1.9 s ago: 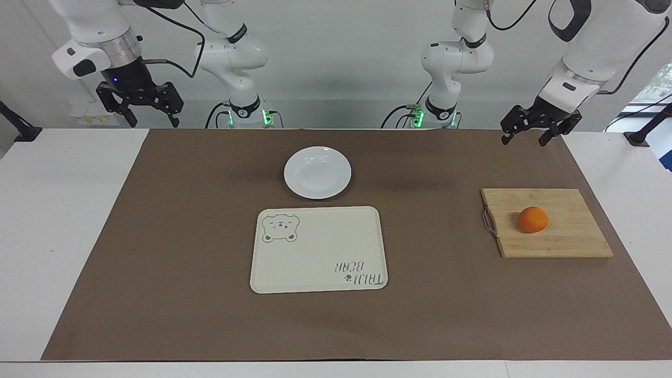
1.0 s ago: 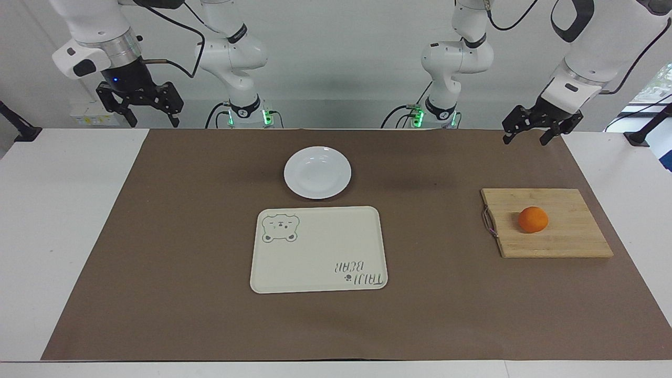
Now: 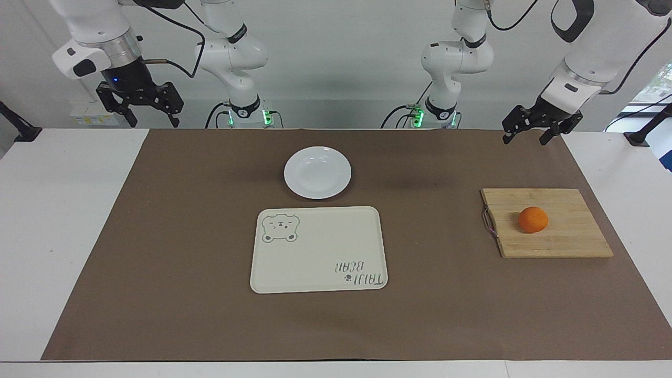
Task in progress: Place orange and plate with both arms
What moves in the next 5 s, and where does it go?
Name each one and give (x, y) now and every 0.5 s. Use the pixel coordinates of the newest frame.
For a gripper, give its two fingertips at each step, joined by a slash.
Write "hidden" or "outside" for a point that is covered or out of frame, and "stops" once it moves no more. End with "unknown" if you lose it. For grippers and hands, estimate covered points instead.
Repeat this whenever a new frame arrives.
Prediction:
orange: (533, 219) (533, 219) (533, 219) (533, 219) (533, 219) (533, 219) (533, 219) (533, 219) (532, 219) (531, 212) (487, 207)
robot's left gripper: (506, 142)/(540, 143) (506, 142)/(540, 143) (509, 151)/(542, 151) (521, 165)/(554, 165) (528, 179)/(559, 180) (528, 202)/(558, 203) (521, 218)/(550, 219) (516, 223)/(545, 224) (515, 227)/(537, 227) (517, 220)/(539, 220) (472, 214)/(494, 212)

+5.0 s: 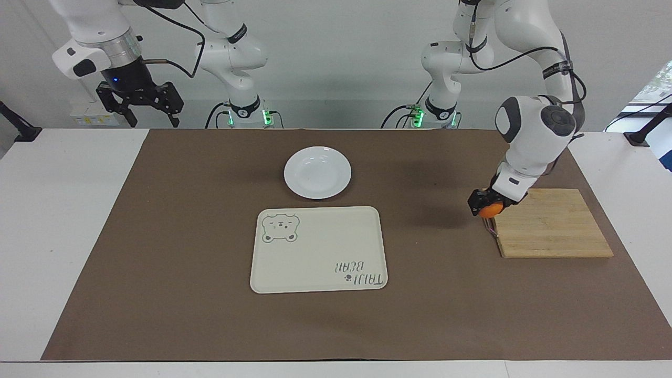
orange: (489, 207) (439, 200) (389, 183) (348, 173) (326, 170) (320, 167) stops
robot's left gripper: (475, 214)/(496, 212) (424, 208)/(445, 205) (375, 190)/(396, 187) (331, 177)/(352, 176) (313, 176)/(332, 176) (320, 179)/(346, 177) (371, 202)/(400, 199) (431, 214)/(462, 212) (477, 198)/(510, 198) (508, 169)/(544, 172) (514, 149)/(551, 151)
robot's right gripper: (136, 124)/(175, 125) (136, 124)/(175, 125) (136, 124)/(175, 125) (135, 124)/(174, 125) (143, 128)/(181, 127) (172, 136)/(203, 131) (203, 154)/(227, 147) (238, 171)/(257, 160) (257, 175)/(272, 161) (267, 176)/(280, 161) (276, 171)/(287, 158)

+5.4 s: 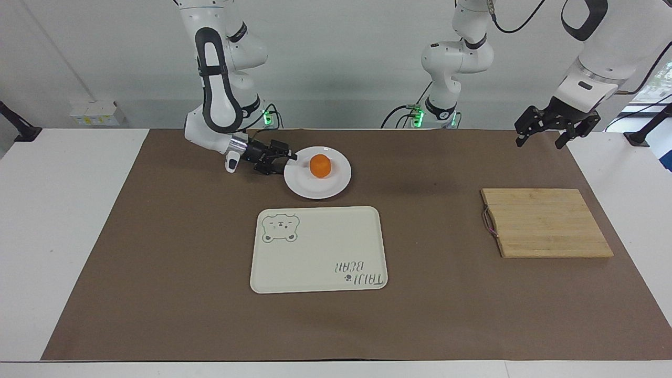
orange: (320, 166) (320, 166) (323, 164) (326, 162) (327, 165) (327, 175) (327, 196) (326, 223) (329, 236) stops
white plate: (317, 172) (317, 172) (318, 171) (320, 171) (321, 173) (322, 181) (321, 203) (320, 229) (323, 243) stops
robot's right gripper: (284, 172)/(296, 159) (286, 172)/(298, 159) (293, 168)/(295, 166) (294, 167)/(295, 167) (296, 167)/(296, 167) (296, 172)/(296, 172) (292, 192)/(293, 192) (291, 220)/(292, 220) (292, 229)/(293, 229) (296, 229)/(297, 229) (298, 227)/(299, 227)

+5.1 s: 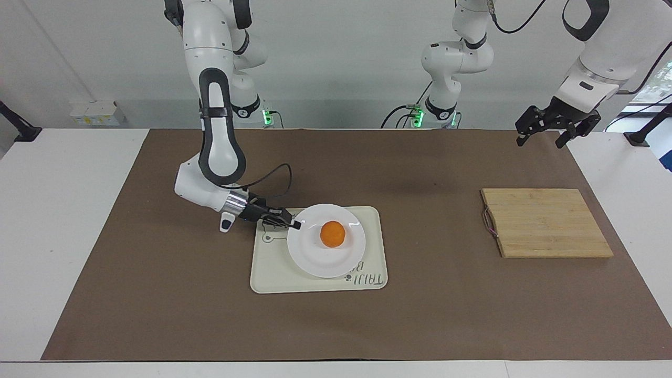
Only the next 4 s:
robot's right gripper: (298, 227)/(299, 227) (286, 228)/(295, 225) (257, 224)/(277, 219) (215, 203)/(240, 201) (175, 177)/(205, 176) (149, 150)/(184, 149) (130, 125)/(170, 125) (131, 130)/(170, 131) (136, 130)/(175, 131)

